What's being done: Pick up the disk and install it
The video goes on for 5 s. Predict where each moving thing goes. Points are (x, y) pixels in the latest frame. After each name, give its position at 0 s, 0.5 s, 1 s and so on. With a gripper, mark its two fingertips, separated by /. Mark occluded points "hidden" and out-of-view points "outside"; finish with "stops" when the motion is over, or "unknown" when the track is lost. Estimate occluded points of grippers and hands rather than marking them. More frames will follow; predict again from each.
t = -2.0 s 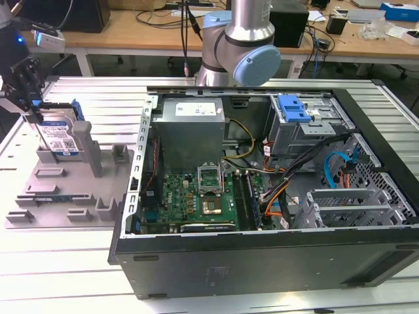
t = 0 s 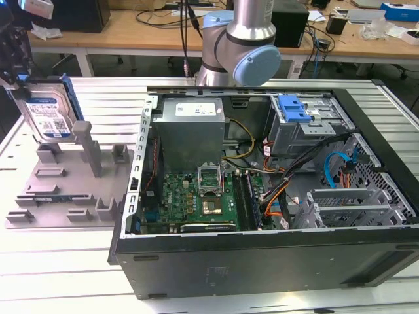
hard disk in blue caddy: (49, 111) (46, 105) (42, 96) (37, 86) (35, 79) (32, 72) (29, 66) (27, 61) (26, 59) (26, 57) (25, 55)
gripper: (35, 95)/(29, 103) (31, 87)/(25, 95) (26, 78)/(20, 86) (20, 66)/(14, 73) (17, 59)/(10, 67) (13, 50)/(6, 58) (10, 44)/(2, 51) (7, 38)/outside (4, 33)/outside stops

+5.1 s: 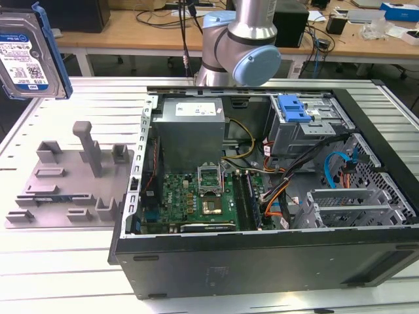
hard disk in blue caddy: (25, 55) (26, 55) (27, 56) (30, 59) (33, 61) (36, 63) (43, 65) (51, 66) (62, 68) (73, 70) (84, 71)
gripper: (4, 33)/outside (4, 33)/outside (6, 34)/outside (10, 36)/(2, 43) (13, 38)/(5, 45) (16, 40)/(8, 48) (22, 42)/(14, 50) (31, 43)/(23, 51) (46, 44)/(39, 53) (56, 45)/(49, 53) (67, 46)/(61, 55)

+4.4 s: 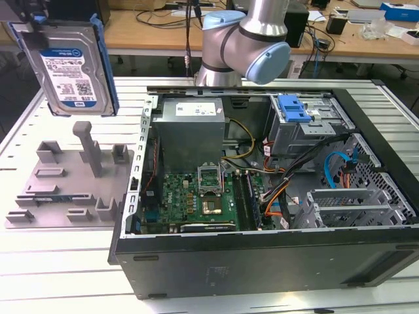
hard disk in blue caddy: (71, 69) (82, 71) (94, 73) (106, 74) (119, 76) (133, 78) (147, 80) (160, 83) (173, 86) (184, 89) (200, 94)
gripper: (54, 45)/(48, 53) (65, 46)/(59, 54) (77, 48)/(71, 56) (90, 49)/(86, 58) (103, 51)/(99, 60) (119, 53)/(116, 62) (134, 54)/(132, 64) (147, 56)/(145, 66) (157, 58)/(156, 68) (170, 62)/(170, 72) (183, 65)/(183, 75)

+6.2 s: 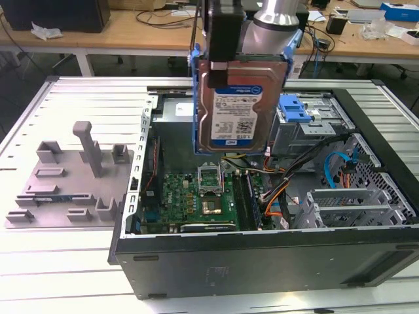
hard disk in blue caddy: (237, 105) (244, 107) (250, 109) (257, 111) (261, 113) (261, 113) (264, 114) (269, 117) (277, 120) (287, 124) (297, 126)
gripper: (219, 74)/(221, 85) (237, 79)/(240, 91) (246, 82)/(250, 93) (246, 82)/(250, 93) (245, 82)/(249, 94) (245, 82)/(249, 93) (245, 82)/(249, 94) (252, 85)/(256, 98) (262, 89)/(267, 102) (269, 92)/(275, 105) (280, 93)/(286, 107)

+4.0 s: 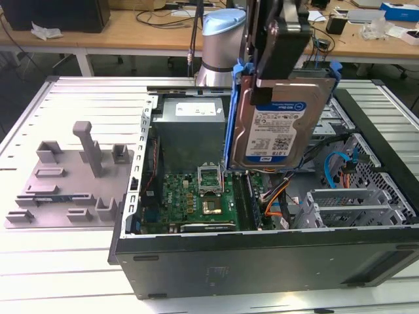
hard disk in blue caddy: (277, 120) (287, 124) (297, 126) (312, 129) (327, 132) (342, 134) (357, 136) (372, 138) (380, 139) (386, 140) (389, 140)
gripper: (262, 89)/(267, 102) (269, 92)/(275, 105) (280, 93)/(286, 107) (296, 96)/(303, 110) (309, 97)/(317, 111) (324, 100)/(332, 114) (336, 101)/(346, 115) (358, 103)/(369, 118) (373, 104)/(384, 119) (378, 105)/(390, 119) (378, 105)/(390, 120)

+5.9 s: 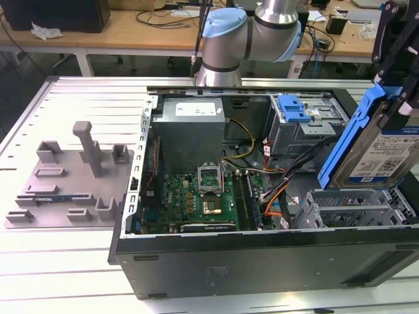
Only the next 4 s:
hard disk in blue caddy: (388, 142) (386, 143) (385, 144) (385, 145) (383, 147) (381, 153) (380, 155) (379, 158) (379, 159)
gripper: (377, 106)/(389, 121) (376, 107)/(388, 122) (375, 108)/(387, 122) (375, 109)/(387, 124) (374, 111)/(387, 126) (372, 117)/(384, 132) (371, 120)/(382, 135) stops

